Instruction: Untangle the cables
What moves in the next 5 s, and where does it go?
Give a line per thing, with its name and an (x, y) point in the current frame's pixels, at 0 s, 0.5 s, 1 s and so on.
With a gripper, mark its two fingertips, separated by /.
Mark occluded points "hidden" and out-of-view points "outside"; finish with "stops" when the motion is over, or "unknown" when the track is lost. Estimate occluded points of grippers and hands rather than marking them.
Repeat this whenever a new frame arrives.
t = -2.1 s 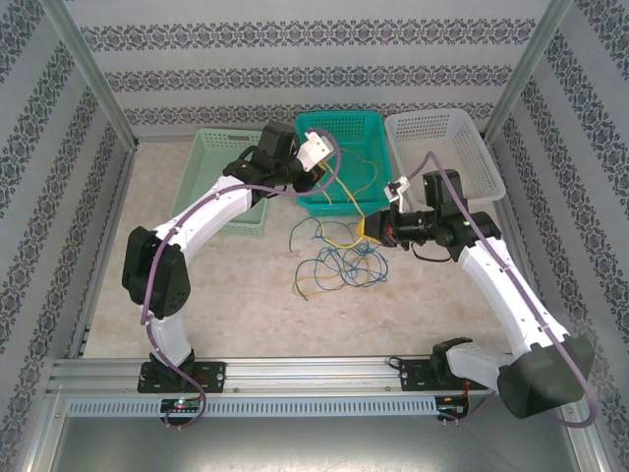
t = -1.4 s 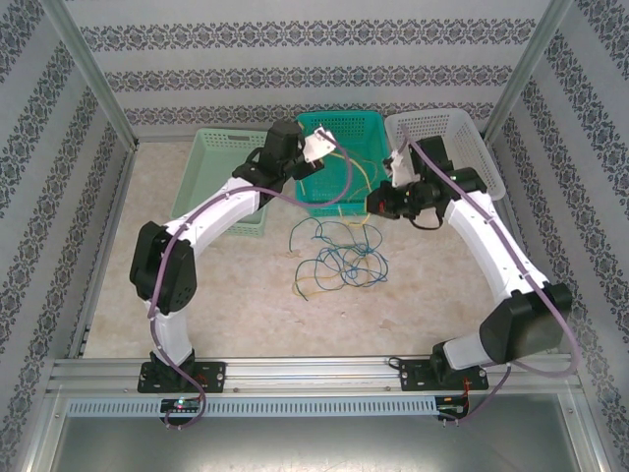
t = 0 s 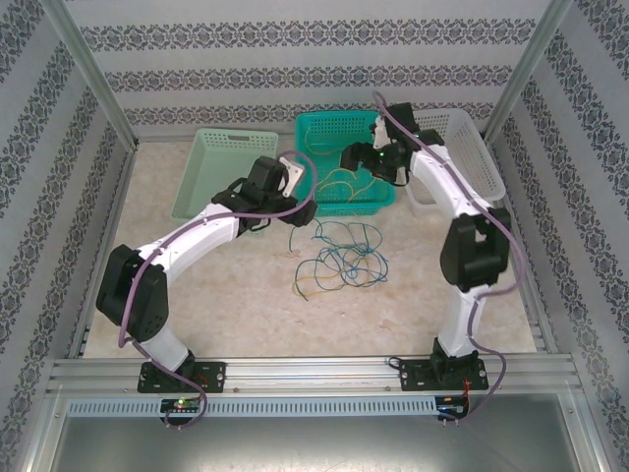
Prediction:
short green cable: (313, 234) (313, 234) (313, 234) (313, 235) (315, 238) (317, 240) (321, 243) (337, 243) (371, 230) (379, 229) (362, 237)
robot's left gripper: (282, 189)/(313, 205) (309, 232)/(327, 247) (319, 253)/(333, 265) (325, 261)/(325, 261) (316, 265)/(316, 265) (312, 266)/(312, 266) (310, 268)/(310, 268) (308, 268)/(308, 268) (303, 262)/(311, 270) (292, 236)/(317, 257) (303, 182)/(322, 185)
robot's right gripper: (354, 161)/(382, 170) (376, 220)/(398, 229) (380, 221)/(402, 232) (365, 222)/(389, 230) (336, 222)/(357, 220) (327, 237)/(345, 232) (323, 244)/(336, 238) (335, 215)/(336, 215) (385, 181)/(385, 181) (397, 183)/(397, 183) (361, 195)/(361, 195)

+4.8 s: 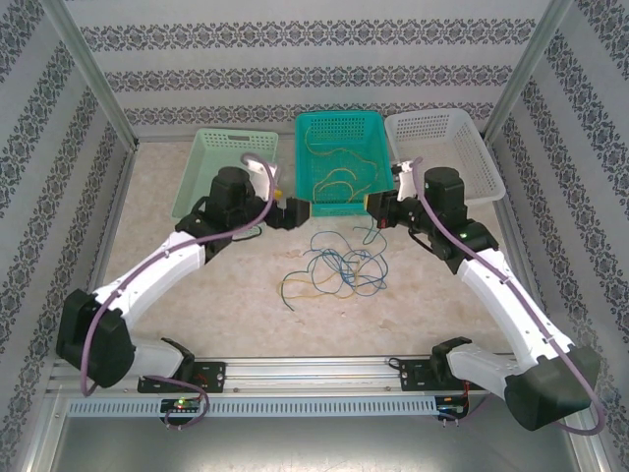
short green cable: (371, 233) (348, 243) (327, 240) (327, 229) (355, 210) (424, 178) (429, 174) (432, 170) stops
robot's left gripper: (285, 193)/(312, 204) (320, 174)/(332, 169) (325, 156)/(328, 154) (317, 164)/(317, 164) (295, 175)/(319, 181) (284, 192)/(310, 198) (276, 200)/(303, 205) (272, 229)/(298, 234) (299, 249)/(315, 257) (308, 253)/(322, 260) (310, 251)/(324, 259)
robot's right gripper: (376, 190)/(376, 190) (345, 199)/(346, 198) (331, 217)/(331, 217) (342, 237)/(342, 237) (406, 196)/(407, 196) (441, 146)/(441, 146) (427, 147)/(449, 148) (432, 162)/(457, 164) (406, 195)/(429, 201) (406, 210)/(427, 220) (404, 232)/(424, 242)

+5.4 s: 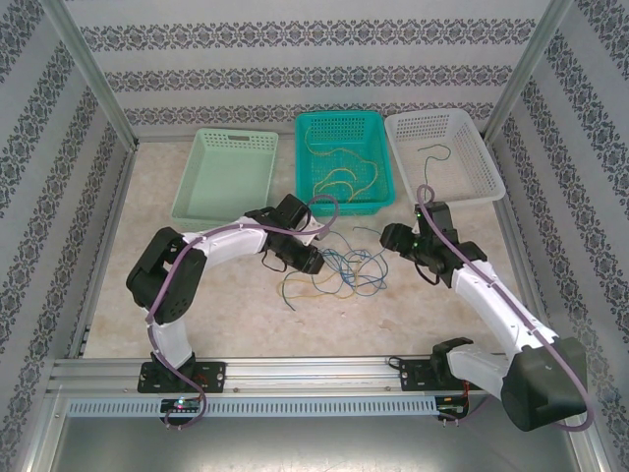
long green cable: (314, 277) (316, 267) (303, 248) (284, 227) (269, 215) (281, 216) (293, 218) (287, 208) (277, 195) (279, 213) (286, 239)
robot's left gripper: (318, 265)/(323, 268) (323, 250)/(323, 250) (318, 233)/(319, 233) (288, 207)/(289, 207) (264, 200)/(265, 200) (273, 193)/(274, 194) (297, 196)/(298, 197) (281, 182)/(282, 182) (270, 179)/(270, 179) (266, 164)/(266, 164) (296, 199)/(296, 199)
robot's right gripper: (398, 231)/(417, 241) (350, 255)/(366, 261) (357, 270)/(360, 271) (359, 270)/(360, 271) (360, 268)/(364, 270) (349, 235)/(368, 242) (290, 217)/(306, 220) (280, 230)/(281, 230) (296, 241)/(296, 240) (308, 233)/(339, 225) (328, 181)/(345, 193)

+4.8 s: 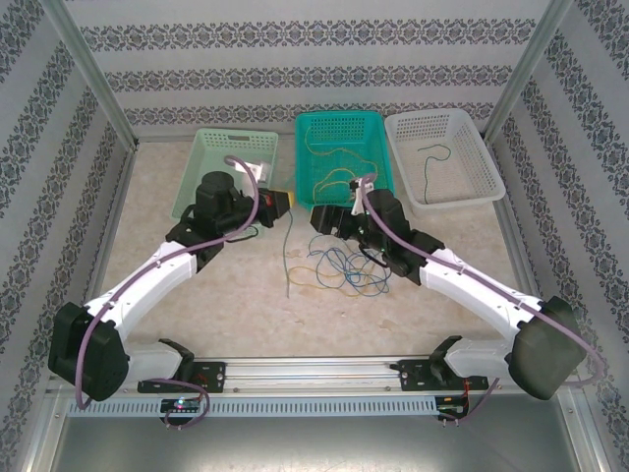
long green cable: (286, 237) (286, 241) (289, 246) (292, 247) (354, 212) (426, 175) (438, 164) (436, 162) (431, 167) (429, 174) (446, 166)
robot's left gripper: (293, 193)/(293, 193) (304, 205)/(304, 206) (316, 223)/(316, 223) (319, 226)/(320, 226) (290, 196)/(320, 216) (285, 194)/(317, 211) (286, 197)/(317, 212) (285, 201)/(316, 215) (276, 206)/(308, 220) stops
robot's right gripper: (324, 200)/(349, 206) (325, 172)/(337, 188) (328, 164)/(330, 166) (335, 177)/(336, 177) (416, 143)/(417, 143) (476, 105)/(477, 106) (498, 96)/(499, 96) (484, 109)/(485, 109) (452, 150)/(453, 150) (467, 177)/(467, 177) (499, 142)/(500, 142)

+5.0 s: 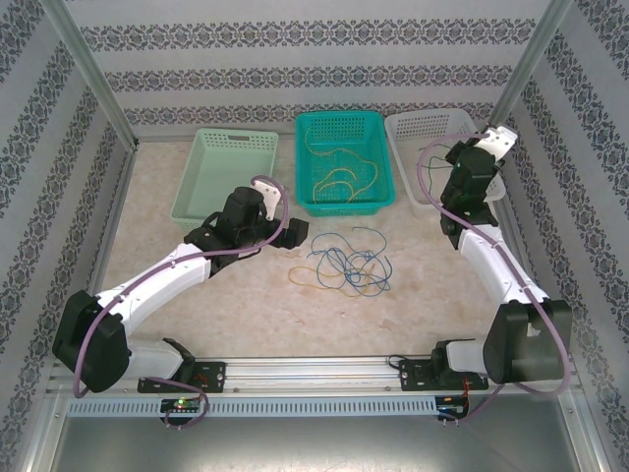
short green cable: (433, 167) (433, 167) (433, 167) (436, 167) (446, 169) stops
long green cable: (447, 165) (441, 167) (431, 163) (447, 172) (443, 182) stops
yellow cable: (334, 279) (334, 279) (334, 279) (334, 279) (334, 279) (334, 279) (334, 279) (334, 279) (335, 278) (333, 273) (330, 267)
robot's left gripper: (275, 210)/(306, 222) (276, 211)/(307, 223) (274, 212)/(305, 223) (274, 212)/(305, 222) (273, 218)/(304, 229) (277, 225)/(306, 236) (280, 245)/(304, 255) (282, 262)/(301, 272) (291, 265)/(298, 270) (288, 262)/(288, 262) (277, 244)/(277, 244)
robot's right gripper: (499, 141)/(500, 141) (490, 142)/(491, 143) (463, 148)/(464, 149) (456, 153)/(478, 179) (438, 170)/(460, 196) (400, 194)/(423, 210) (353, 248)/(379, 250) (364, 233)/(390, 239) (378, 235)/(405, 243) (384, 235)/(411, 244) (359, 238)/(385, 243)

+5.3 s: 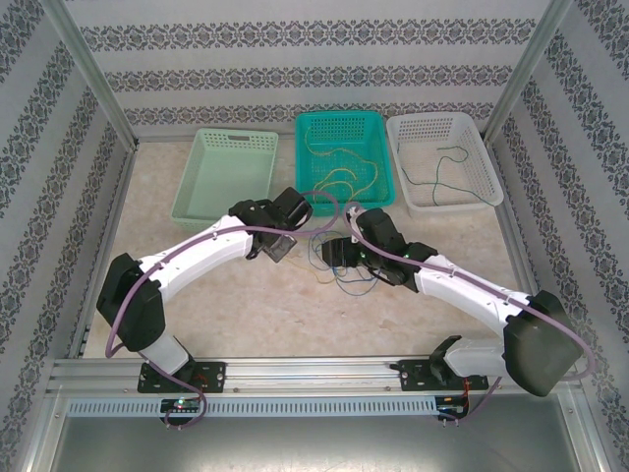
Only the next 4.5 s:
yellow cable: (328, 264) (325, 248) (321, 239) (316, 211) (311, 209) (315, 214) (319, 216) (318, 209) (308, 191) (299, 177)
robot's left gripper: (276, 238)/(276, 238) (288, 224)/(288, 224) (282, 225)/(282, 225) (260, 211)/(260, 211) (260, 212)/(260, 212) (274, 221)/(274, 221) (280, 223)/(280, 223) (278, 225)/(278, 225) (274, 212)/(274, 212) (275, 197)/(275, 197)
robot's right gripper: (334, 239)/(355, 238) (317, 239)/(335, 237) (334, 231)/(334, 231) (366, 250)/(367, 250) (356, 236)/(371, 240) (354, 234)/(368, 238) (347, 241)/(363, 248) (360, 234)/(360, 234) (367, 244)/(367, 245) (366, 245)/(366, 245)

